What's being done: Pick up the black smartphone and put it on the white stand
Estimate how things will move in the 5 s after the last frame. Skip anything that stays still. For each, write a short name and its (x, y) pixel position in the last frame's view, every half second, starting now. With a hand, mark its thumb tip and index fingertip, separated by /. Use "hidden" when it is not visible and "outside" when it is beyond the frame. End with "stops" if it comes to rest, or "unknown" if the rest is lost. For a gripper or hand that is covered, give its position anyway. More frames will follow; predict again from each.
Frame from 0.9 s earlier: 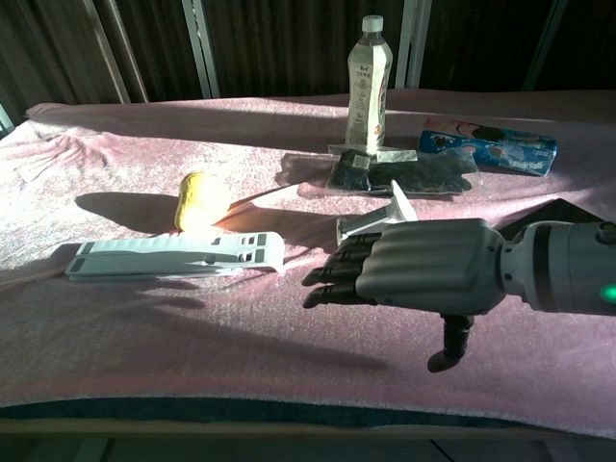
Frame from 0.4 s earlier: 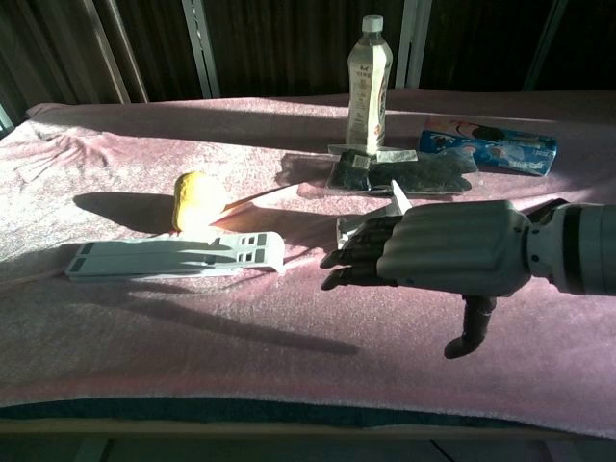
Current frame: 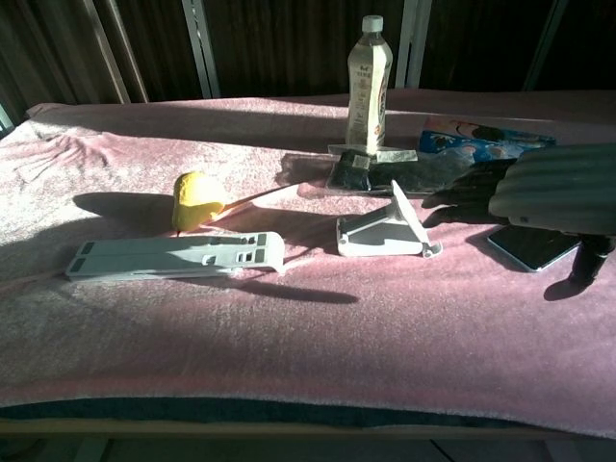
black smartphone: (546, 234) (546, 234) (546, 234) (546, 234) (544, 221) (521, 193) (456, 149) (420, 156) (411, 174) (409, 186) (408, 193)
five-fingered robot hand: (547, 295)/(423, 224) (577, 260)/(475, 197) (570, 258)/(495, 213) (564, 259)/(506, 221) (561, 247)/(506, 208) (534, 222)/(487, 175) (458, 167)/(438, 139) (417, 165)/(410, 146) (404, 182)/(400, 160) (402, 193)/(397, 168) (402, 204)/(396, 178)

